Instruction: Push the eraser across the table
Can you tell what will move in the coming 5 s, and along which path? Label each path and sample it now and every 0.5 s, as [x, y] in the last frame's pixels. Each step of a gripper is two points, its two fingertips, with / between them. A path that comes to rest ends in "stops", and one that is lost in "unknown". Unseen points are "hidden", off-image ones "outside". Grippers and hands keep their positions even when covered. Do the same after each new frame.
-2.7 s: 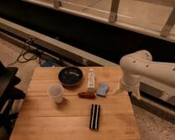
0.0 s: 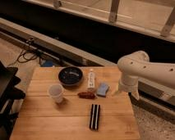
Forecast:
robot's right gripper: [114, 96]/[137, 98] [114, 96]/[137, 98] [114, 96]/[137, 98] [114, 96]/[137, 98] [114, 96]/[136, 99] [115, 98]/[133, 99] [107, 105]/[128, 107] [109, 111]/[121, 112] [110, 111]/[117, 112] [111, 112]/[113, 112] [109, 112]/[111, 112]

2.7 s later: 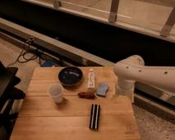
black and white striped eraser: [95, 117] [95, 117] [95, 117] [95, 117] [95, 117] [95, 117] [95, 117] [95, 117] [94, 117] [91, 117] [83, 118]
robot's right gripper: [112, 99]/[133, 101] [106, 111]/[124, 112] [110, 111]/[121, 112] [112, 111]/[114, 111] [110, 112]/[112, 112] [109, 112]/[110, 112] [107, 111]/[108, 111] [107, 114]/[109, 114] [105, 121]/[109, 120] [97, 119]/[98, 118] [90, 117]/[91, 117]

